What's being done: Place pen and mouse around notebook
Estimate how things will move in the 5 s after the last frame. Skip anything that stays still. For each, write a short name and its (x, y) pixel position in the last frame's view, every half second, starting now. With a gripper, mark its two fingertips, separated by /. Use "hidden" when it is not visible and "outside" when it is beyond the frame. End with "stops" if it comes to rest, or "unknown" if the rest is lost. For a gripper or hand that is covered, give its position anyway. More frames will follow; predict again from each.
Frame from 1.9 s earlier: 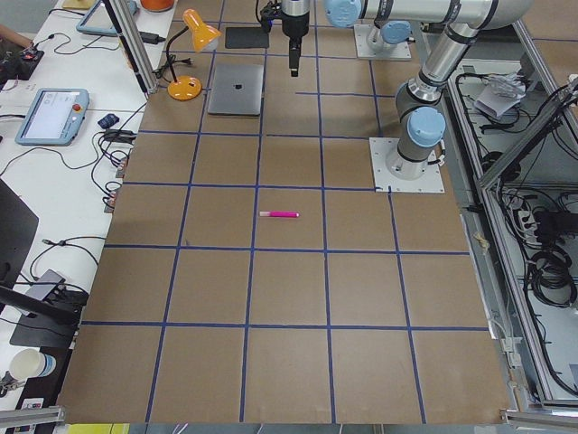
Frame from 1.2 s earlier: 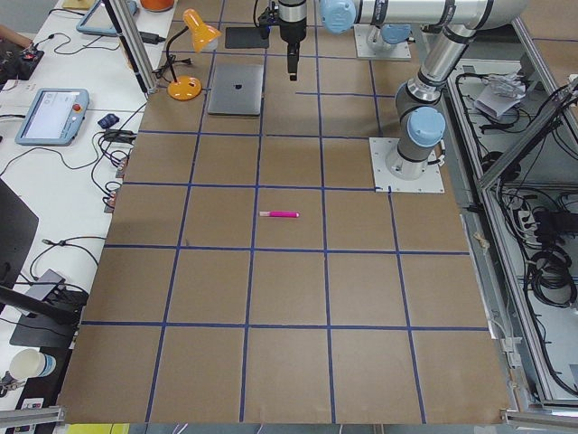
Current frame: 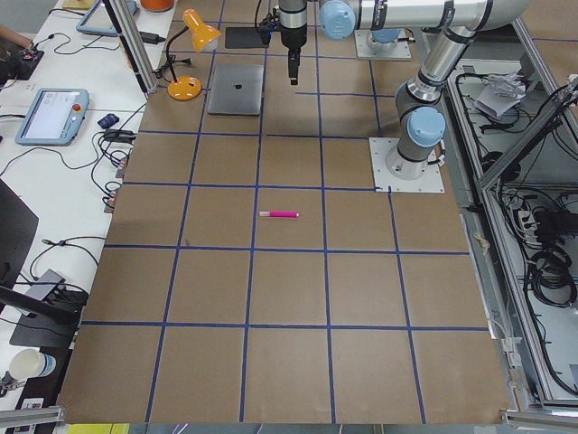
white computer mouse: hidden hidden hidden hidden (285, 9) (285, 9) (285, 9) (284, 8) (282, 4) (270, 11) (256, 22)
robot's left gripper: (295, 85)/(297, 67) (298, 89)/(299, 72) (288, 106)/(288, 88) (291, 140)/(288, 120) (294, 176)/(291, 154) (293, 201)/(291, 180) (285, 214)/(285, 193) (282, 223)/(283, 202) (279, 224)/(279, 203) (279, 222)/(279, 208) (278, 220)/(278, 211)
robot's right gripper: outside outside outside outside (283, 8)/outside (284, 13)/(285, 3) (285, 15)/(286, 5) (285, 14)/(286, 8) (281, 11)/(282, 4) (260, 8)/(259, 1) (243, 26)/(243, 19)

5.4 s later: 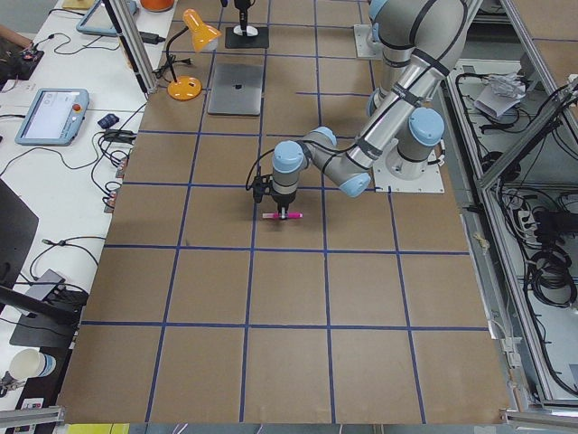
pink pen: (283, 215) (280, 211) (273, 185) (268, 155) (272, 123) (279, 106) (285, 101) (285, 97) (283, 93) stops
robot's left gripper: (281, 217)/(281, 213) (281, 214)/(280, 210) (273, 193)/(271, 190) (267, 159)/(265, 156) (272, 127)/(269, 124) (282, 108)/(278, 106) (288, 104)/(285, 103) (284, 92)/(281, 91) (282, 88)/(279, 87) (283, 92)/(280, 91) (286, 91)/(273, 86)
robot's right gripper: (245, 36)/(246, 29) (247, 39)/(248, 32) (247, 39)/(248, 28) (249, 22)/(250, 11) outside outside outside outside stops

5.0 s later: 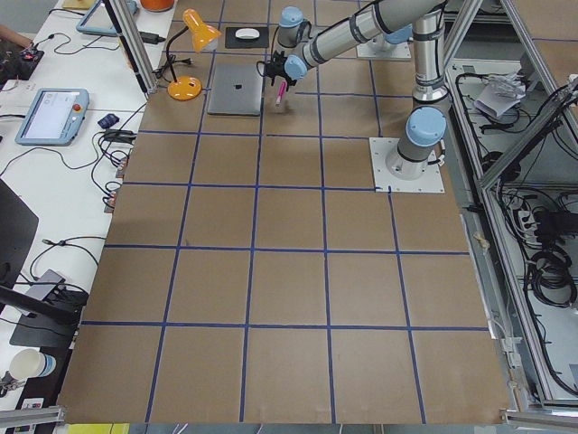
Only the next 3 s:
robot's left gripper: (286, 92)/(274, 87) (285, 93)/(269, 82) (279, 102)/(268, 89) (275, 106)/(268, 90) (277, 98)/(272, 81) (287, 90)/(287, 72) (291, 87)/(292, 69)

